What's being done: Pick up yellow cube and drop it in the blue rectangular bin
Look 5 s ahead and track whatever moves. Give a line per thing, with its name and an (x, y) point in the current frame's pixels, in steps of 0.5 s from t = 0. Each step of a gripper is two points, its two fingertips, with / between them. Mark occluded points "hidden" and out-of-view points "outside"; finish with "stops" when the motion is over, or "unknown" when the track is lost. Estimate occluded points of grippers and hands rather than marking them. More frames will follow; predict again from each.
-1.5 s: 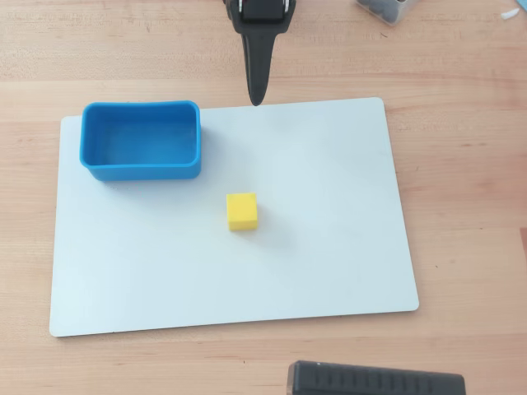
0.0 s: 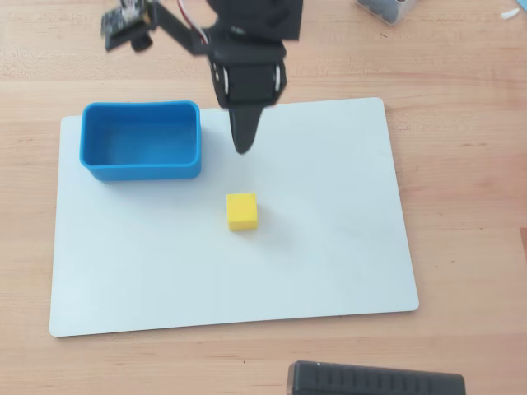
yellow cube: (242, 211) (242, 211) (242, 211) (242, 211) (242, 211) (241, 209) (234, 188) (175, 130) (154, 117) (156, 138) (161, 148)
gripper: (242, 152)/(242, 152) (248, 182)/(248, 183) (248, 190)/(249, 203) (243, 195)/(244, 221) (243, 194)/(244, 220) (243, 203)/(243, 220) (237, 182)/(236, 199) (178, 128)/(173, 144) (158, 108)/(153, 122) (154, 113)/(148, 128) (225, 89)/(226, 96)

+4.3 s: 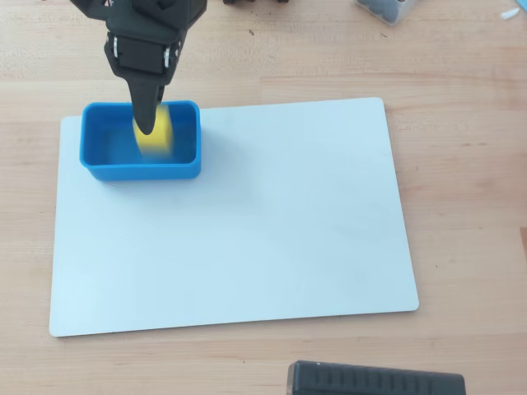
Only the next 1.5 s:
yellow cube: (153, 132) (161, 148) stops
gripper: (155, 113)/(149, 127) (193, 101)/(190, 115) (233, 84)/(233, 84) (252, 105)/(252, 105)

